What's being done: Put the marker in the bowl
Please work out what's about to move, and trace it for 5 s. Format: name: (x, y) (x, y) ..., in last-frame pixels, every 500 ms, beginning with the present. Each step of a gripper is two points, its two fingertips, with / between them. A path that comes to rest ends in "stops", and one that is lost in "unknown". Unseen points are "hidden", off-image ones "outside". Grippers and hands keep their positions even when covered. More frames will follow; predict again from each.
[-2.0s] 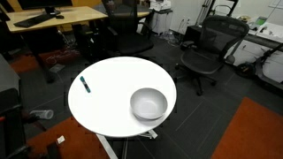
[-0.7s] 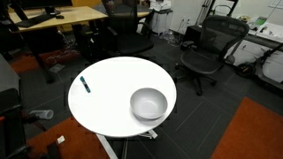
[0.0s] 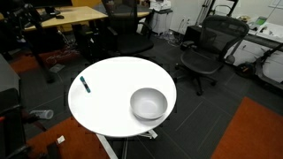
gripper: (31, 45)/(43, 33) (40, 54)/(54, 43) (52, 64)/(67, 53) (63, 75)/(78, 64) (71, 79)/(85, 69) (71, 82)/(85, 74) (74, 83)/(88, 74) (75, 85)/(89, 77) (77, 86)/(88, 80) (81, 85)/(84, 83) (82, 83)/(85, 82)

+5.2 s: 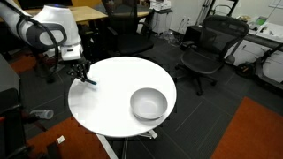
teal and black marker: (86, 80) (85, 71) (90, 63) (102, 58) (118, 62) (129, 73) (137, 81) (142, 87) (147, 93) (148, 101) (146, 108)
gripper: (84, 81)/(86, 79) (81, 72)/(83, 70) (85, 64)/(86, 62) (99, 60)/(100, 59) (114, 65)/(115, 63) (125, 77)/(126, 74) (135, 85)/(136, 82) (140, 92)/(140, 90) (143, 97)/(144, 95) (146, 99)/(148, 93) (148, 94)/(151, 83)

